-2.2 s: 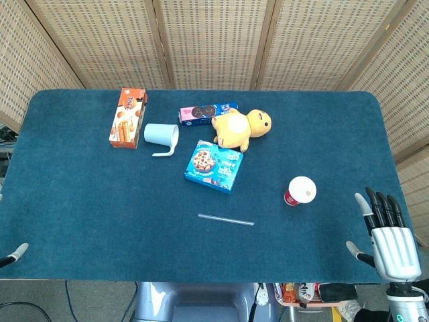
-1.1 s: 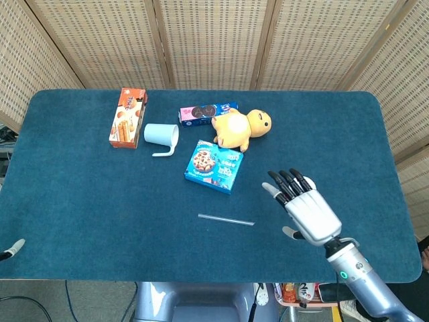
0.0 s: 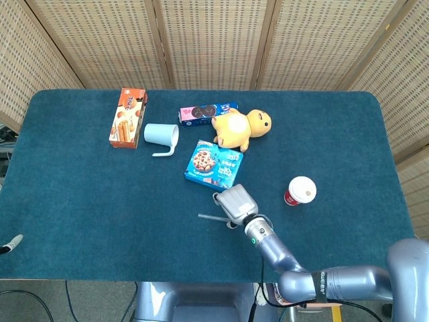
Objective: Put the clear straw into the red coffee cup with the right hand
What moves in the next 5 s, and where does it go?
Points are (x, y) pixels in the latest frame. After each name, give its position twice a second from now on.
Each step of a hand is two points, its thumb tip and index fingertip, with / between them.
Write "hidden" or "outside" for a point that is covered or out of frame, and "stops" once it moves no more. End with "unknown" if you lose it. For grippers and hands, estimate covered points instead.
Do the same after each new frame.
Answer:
clear straw: (226, 219) (226, 219) (226, 219) (226, 219) (226, 220) (221, 218) (222, 204) (251, 182) (285, 177) (298, 181) (302, 183)
right robot hand: (228, 223)/(215, 201) (220, 221)/(214, 203) (213, 221)/(209, 207) (211, 222)/(208, 212) (211, 223)/(209, 217) (206, 225)/(204, 219) (207, 209)/(205, 202) (239, 180)/(239, 172) (282, 169)/(283, 163) (300, 171)/(301, 167) (303, 174)/(304, 170)

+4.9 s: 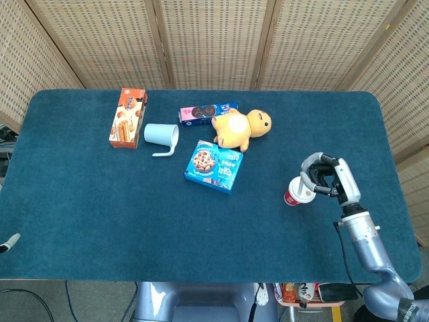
clear straw: (301, 182) (305, 184) (305, 185) (306, 185) (306, 184) (304, 184) (304, 185) (304, 186) (300, 189) (300, 190) (305, 196)
right robot hand: (302, 173)/(304, 169) (305, 176)/(307, 172) (304, 176)/(306, 172) (305, 175)/(307, 171) (304, 176)/(306, 172) (302, 177)/(303, 173) (302, 178)/(303, 174) (302, 181)/(304, 176) (302, 185)/(303, 179) (302, 186)/(302, 181) (300, 197)/(301, 184)

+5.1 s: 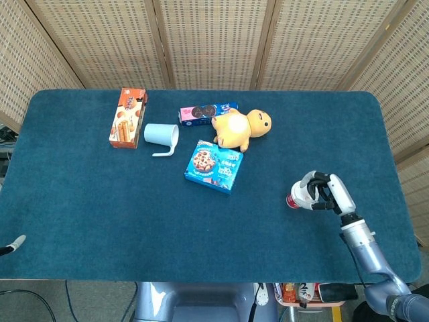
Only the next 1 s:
right robot hand: (299, 201)/(301, 185) (302, 200)/(304, 174) (321, 215)/(326, 169)

